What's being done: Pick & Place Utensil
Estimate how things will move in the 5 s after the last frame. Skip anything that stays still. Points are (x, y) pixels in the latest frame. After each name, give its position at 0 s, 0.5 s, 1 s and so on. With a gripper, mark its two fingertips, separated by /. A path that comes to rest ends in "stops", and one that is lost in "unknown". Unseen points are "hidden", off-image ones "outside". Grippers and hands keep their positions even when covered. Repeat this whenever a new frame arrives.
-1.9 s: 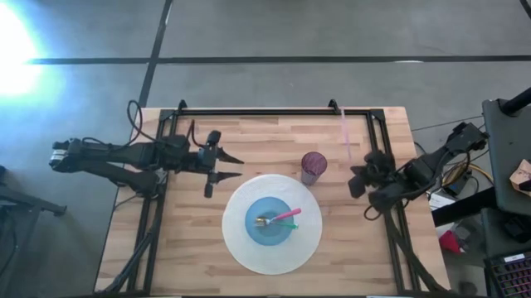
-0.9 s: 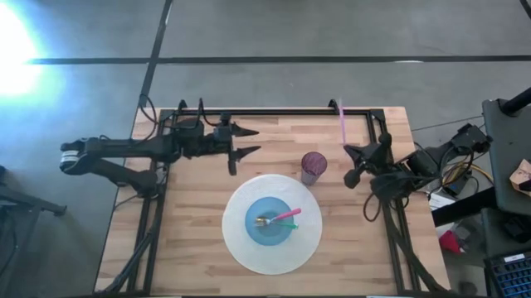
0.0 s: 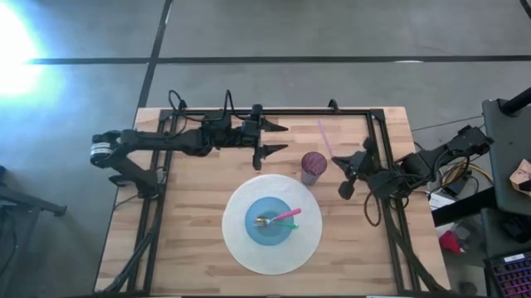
pink straw: (327, 142) (319, 151) (315, 152) (313, 147) (307, 149) (306, 149) (307, 152) (308, 151) (311, 153) (313, 159) (314, 159)
robot's left gripper: (287, 129)/(288, 145) (296, 134)/(294, 149) (309, 139)/(306, 153) (314, 144)/(310, 158) (313, 147)/(311, 153) (312, 151)/(312, 151) (312, 152)/(312, 152) (311, 157)/(311, 157) (314, 152)/(314, 152) (316, 159)/(316, 159) (317, 160)/(317, 160)
robot's right gripper: (333, 158)/(333, 158) (324, 166)/(324, 166) (319, 168)/(319, 168) (317, 163)/(317, 163) (311, 164)/(311, 164) (311, 164)/(311, 164) (314, 163)/(318, 156) (321, 158)/(325, 148) (323, 150)/(326, 140) (324, 150)/(327, 139) (329, 147)/(332, 136)

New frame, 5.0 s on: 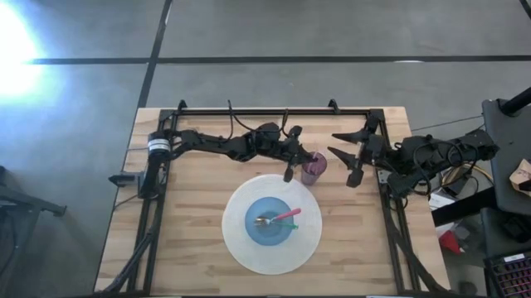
robot's left gripper: (317, 160)/(317, 160) (316, 158)/(316, 158) (315, 159)/(315, 159) (315, 158)/(315, 161) (315, 152)/(315, 160) (301, 141)/(300, 150) (262, 142)/(262, 148) (227, 150)/(227, 150) (215, 161)/(215, 161) (208, 166)/(208, 166) (208, 170)/(208, 170)
robot's right gripper: (329, 147)/(332, 136) (328, 147)/(332, 136) (328, 147)/(332, 136) (328, 147)/(332, 136) (328, 147)/(332, 136) (333, 144)/(336, 134) (342, 144)/(343, 138) (337, 153)/(337, 153) (339, 161)/(339, 161) (346, 160)/(346, 160) (341, 168)/(341, 168)

